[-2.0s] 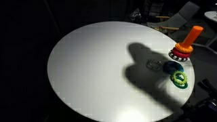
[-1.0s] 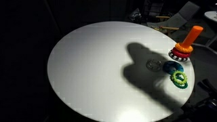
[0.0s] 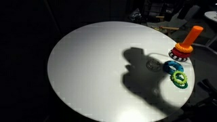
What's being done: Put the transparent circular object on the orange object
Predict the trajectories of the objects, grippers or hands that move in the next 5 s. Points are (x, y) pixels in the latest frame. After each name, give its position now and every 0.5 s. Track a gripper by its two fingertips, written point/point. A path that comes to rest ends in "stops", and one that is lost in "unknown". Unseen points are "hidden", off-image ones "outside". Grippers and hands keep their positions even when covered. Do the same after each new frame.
gripper: (181, 19)/(168, 21) (181, 19)/(168, 21) (179, 22)/(166, 25) (179, 36)/(169, 42) (179, 44)/(171, 53) (176, 47)/(168, 55) (173, 48)/(165, 56) (169, 52)/(161, 60) (165, 56)/(158, 64) (162, 57)/(155, 66) (161, 58)/(155, 67)

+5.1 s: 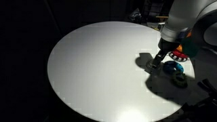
transparent ring: (154, 65) (154, 63) (155, 61) (156, 61) (156, 61) (158, 61) (165, 52) (173, 41) (181, 30) (198, 21) (206, 21)
gripper: (161, 59)/(154, 67) (160, 60)/(154, 67) (156, 60)/(153, 63) (156, 60)/(153, 63) (158, 59)/(153, 66) (157, 62)/(154, 65) (159, 54)/(157, 57) (166, 43)/(164, 46) (177, 32)/(174, 34) (194, 22)/(191, 24) (211, 23)/(207, 25)

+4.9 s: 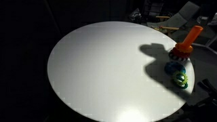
transparent ring: (204, 21) (209, 22) (208, 23) (206, 24) (205, 25) (204, 26) (204, 26) (204, 27) (203, 27) (202, 27) (201, 28)
gripper: (208, 22)/(204, 25) (211, 23)/(207, 25) (206, 24)/(202, 26) (203, 26)/(199, 28) (201, 27)/(197, 29) (201, 28)/(197, 30) (201, 28)/(197, 30) (201, 28)/(197, 30) (200, 28)/(197, 29) (198, 28)/(195, 29) (198, 28)/(192, 30)

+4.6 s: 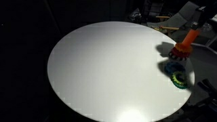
gripper: (198, 28)/(194, 29) (199, 28)/(191, 30) (202, 28)/(188, 31) (201, 27)/(187, 30) (201, 25)/(187, 28) (200, 23)/(186, 26) (198, 22)/(184, 26) (198, 23)/(184, 27) (199, 24)/(186, 28) (199, 23)/(186, 27) (201, 22)/(187, 26)

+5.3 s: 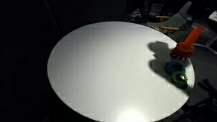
gripper: (203, 21)/(189, 25) (204, 22)/(190, 26) (204, 23)/(190, 27) (204, 24)/(190, 28) (203, 25)/(189, 29) (203, 26)/(189, 31) (201, 29)/(188, 34) (201, 30)/(187, 34) (201, 28)/(187, 32) (202, 25)/(187, 29) (205, 23)/(190, 28)

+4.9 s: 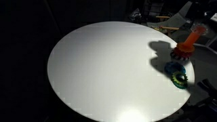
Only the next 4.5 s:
gripper: (204, 24)/(189, 28) (207, 23)/(191, 27) (207, 21)/(191, 25) (205, 21)/(189, 25) (201, 24)/(185, 28) (199, 25)/(184, 29) (196, 22)/(182, 27) (197, 22)/(182, 28) (201, 23)/(185, 29) (203, 26)/(187, 32)

